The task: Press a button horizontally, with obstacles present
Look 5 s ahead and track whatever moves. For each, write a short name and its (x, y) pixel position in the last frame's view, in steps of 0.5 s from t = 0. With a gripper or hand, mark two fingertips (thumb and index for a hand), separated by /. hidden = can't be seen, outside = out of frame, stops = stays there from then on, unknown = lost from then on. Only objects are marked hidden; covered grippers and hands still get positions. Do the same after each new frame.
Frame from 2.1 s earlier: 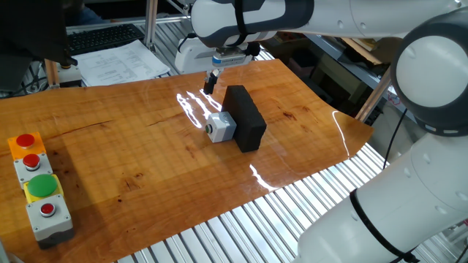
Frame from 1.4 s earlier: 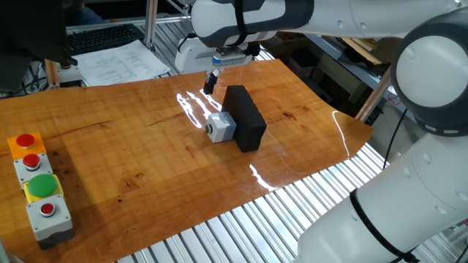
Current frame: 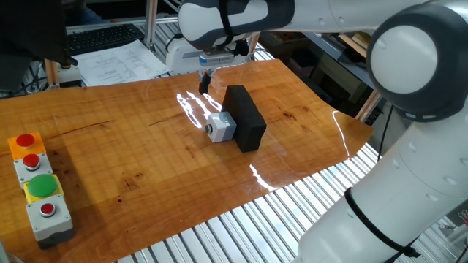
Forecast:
human hand on the right: outside outside outside (144, 134)/(153, 138) (202, 144)/(212, 145) (224, 119)/(242, 115) (225, 116)/(243, 110) (216, 123)/(230, 119) (213, 125)/(226, 118) stops
gripper: (204, 94)/(204, 94) (203, 94)/(203, 94) (203, 94)/(203, 94) (203, 95)/(203, 95) (201, 103)/(201, 103) (198, 109)/(198, 109) (194, 117)/(194, 117) (192, 119)/(192, 119) (192, 120)/(192, 120) (192, 123)/(192, 123) (193, 126)/(193, 126)

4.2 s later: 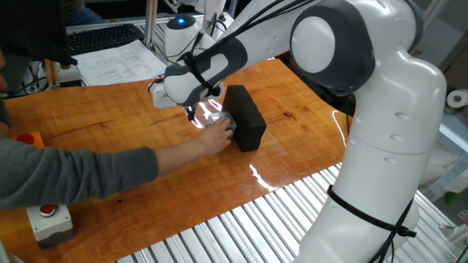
gripper: (192, 120)/(192, 120) (192, 124)/(192, 124) (193, 127)/(193, 127) (196, 130)/(196, 130) (197, 131)/(197, 131) (200, 132)/(200, 132) (202, 134)/(202, 134) (203, 136)/(203, 136) (206, 135)/(206, 135) stops

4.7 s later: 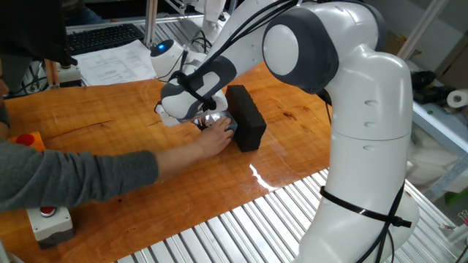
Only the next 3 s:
human hand on the right: (213, 126)/(226, 117) (213, 127)/(226, 117) (213, 127)/(226, 117) (213, 127)/(226, 117) (213, 127)/(226, 117) (213, 127)/(226, 117) (171, 129)/(185, 127)
gripper: (207, 134)/(207, 134) (207, 133)/(207, 133) (205, 134)/(205, 134) (202, 133)/(202, 133) (194, 125)/(194, 125) (188, 115)/(188, 115) (186, 102)/(186, 102)

